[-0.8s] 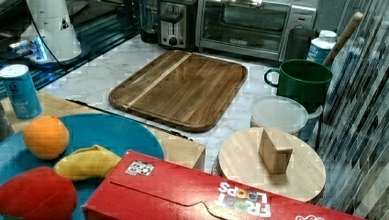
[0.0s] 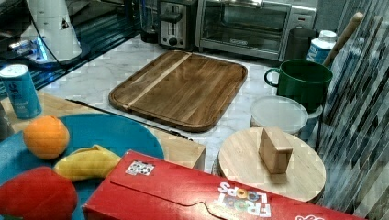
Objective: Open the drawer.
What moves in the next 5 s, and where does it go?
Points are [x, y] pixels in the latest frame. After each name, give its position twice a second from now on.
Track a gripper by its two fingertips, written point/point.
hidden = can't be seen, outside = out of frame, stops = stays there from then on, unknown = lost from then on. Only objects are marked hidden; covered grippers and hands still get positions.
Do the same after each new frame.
wooden drawer with black handle: [85, 162] [85, 162] [85, 162] [85, 162] [85, 162] [85, 162] [85, 162] [85, 162] [85, 162] [90, 157] [114, 136]
black robot gripper: outside [176, 28]/[203, 19] [155, 51]/[182, 41] [129, 80]/[158, 68] [116, 100]/[148, 89] [118, 111]/[149, 102] [119, 121]/[150, 115] [120, 125]/[153, 119] [122, 125]/[158, 118] [128, 121]/[165, 115] [152, 105]/[182, 100]

